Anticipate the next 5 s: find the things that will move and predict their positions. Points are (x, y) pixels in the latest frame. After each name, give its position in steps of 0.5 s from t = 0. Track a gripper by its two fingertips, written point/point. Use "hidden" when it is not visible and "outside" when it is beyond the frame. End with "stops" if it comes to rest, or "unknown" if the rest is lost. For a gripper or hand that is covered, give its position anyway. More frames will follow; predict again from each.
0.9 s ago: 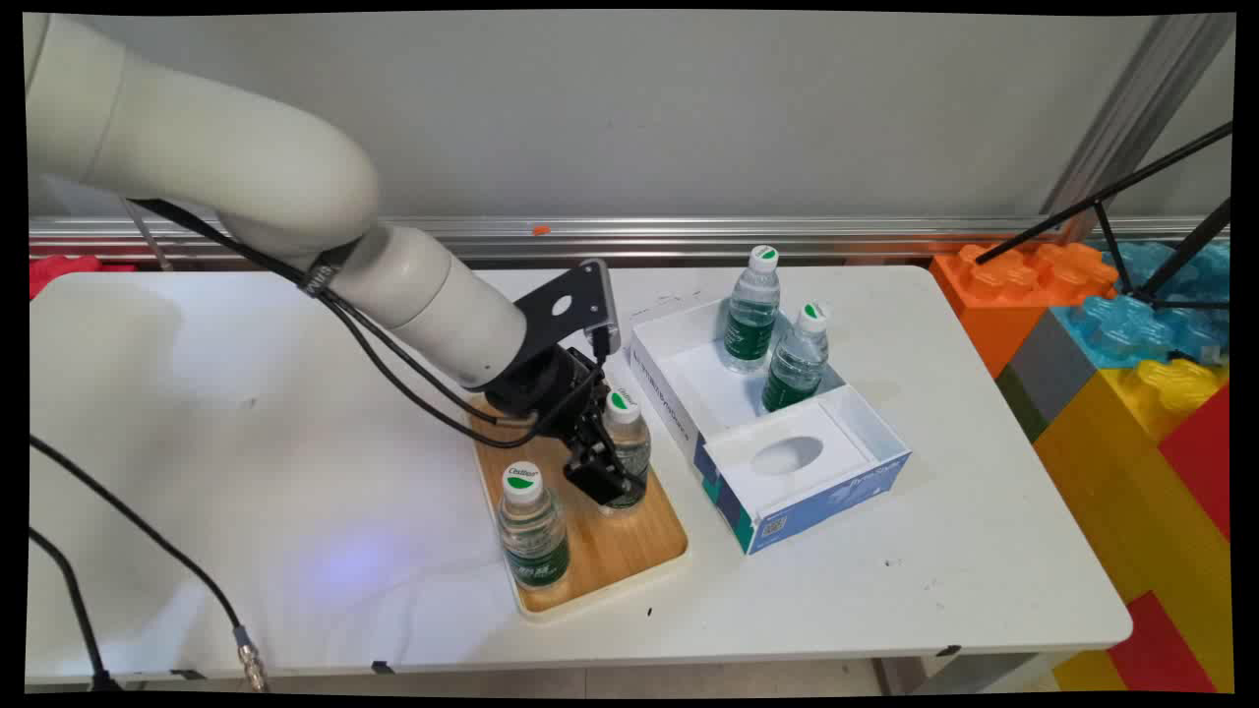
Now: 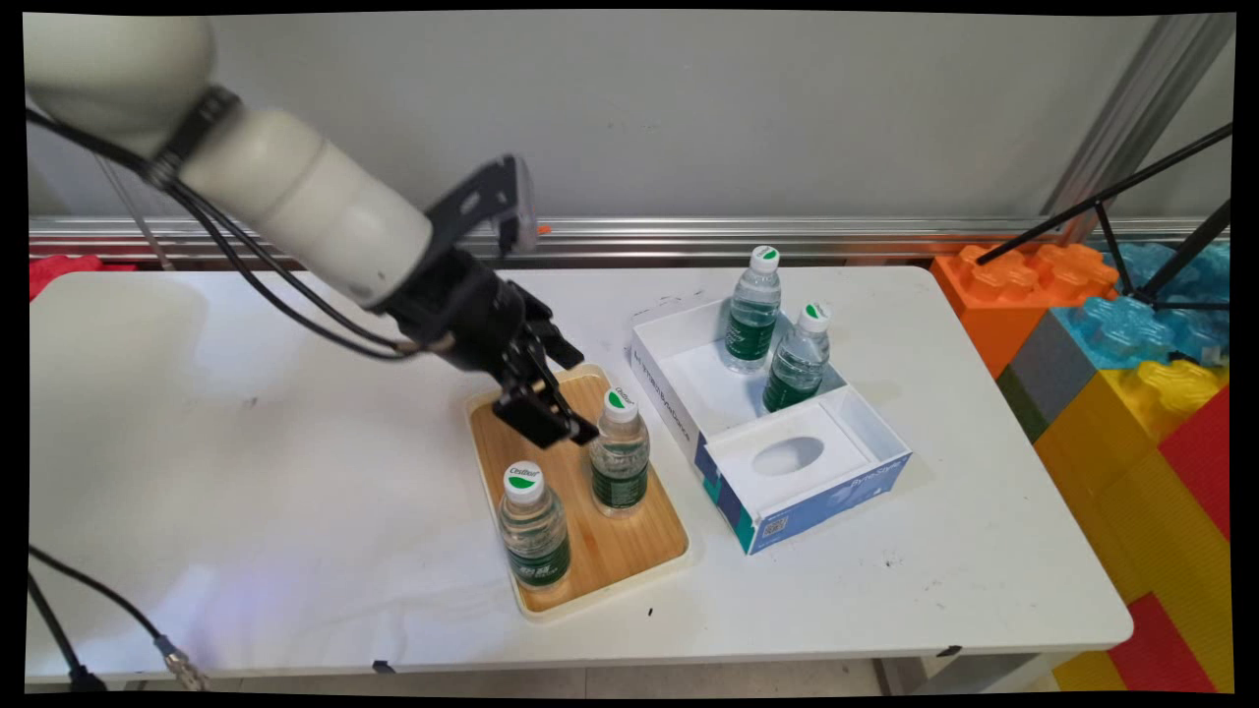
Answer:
green-labeled water bottle: (797, 364) (797, 364) (797, 364) (797, 364) (797, 364) (797, 364) (797, 364) (797, 363) (798, 354) (798, 345) (804, 303)
black two-finger gripper: (588, 435)/(576, 360) (603, 349)/(575, 283) (672, 312)/(640, 257) (745, 313)/(717, 266) (810, 343)/(787, 296) (822, 366)/(803, 317) (823, 373)/(805, 324) (830, 371)/(811, 322) (830, 361)/(811, 316) (830, 351)/(811, 311) (838, 306)/(817, 268)

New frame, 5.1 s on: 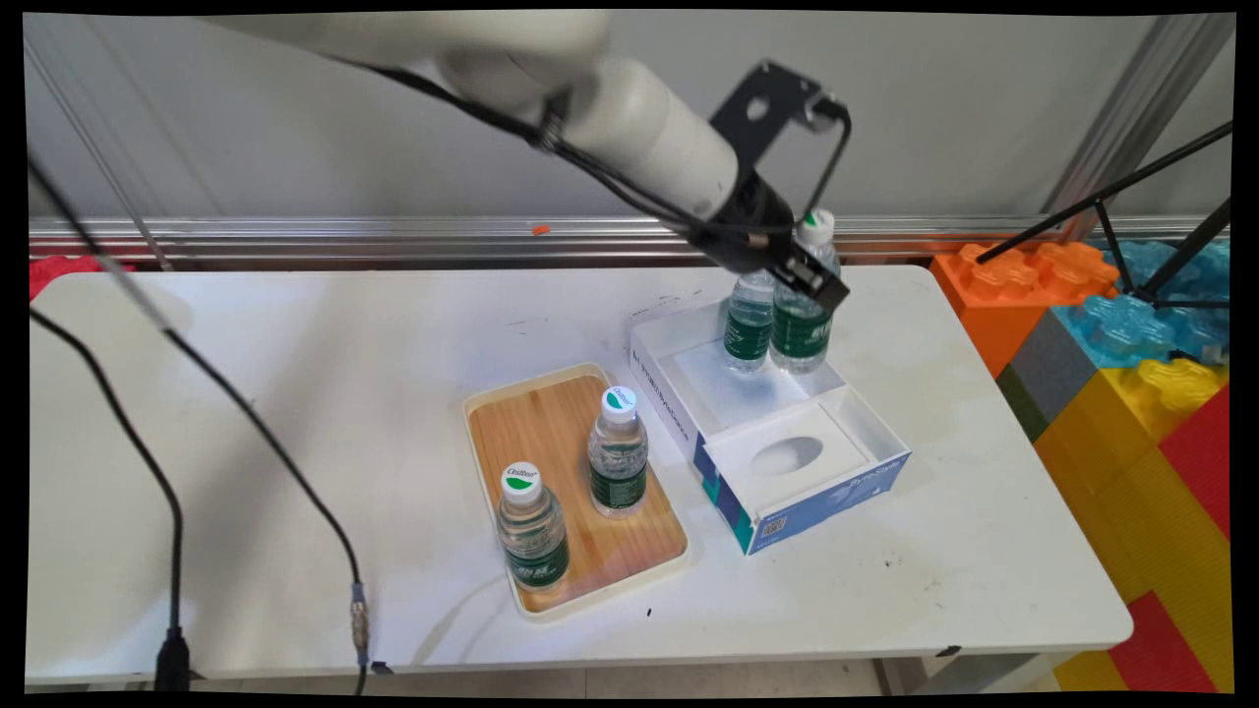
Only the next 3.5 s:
green-labeled water bottle: (805, 295) (742, 234) (640, 219) (566, 254) (539, 295) (543, 334) (548, 353) (551, 360)
black two-finger gripper: (840, 297)/(818, 260) (773, 238)/(754, 201) (662, 225)/(649, 187) (579, 265)/(573, 220) (548, 309)/(543, 260) (546, 347)/(545, 299) (548, 366)/(550, 319) (551, 374)/(553, 326)

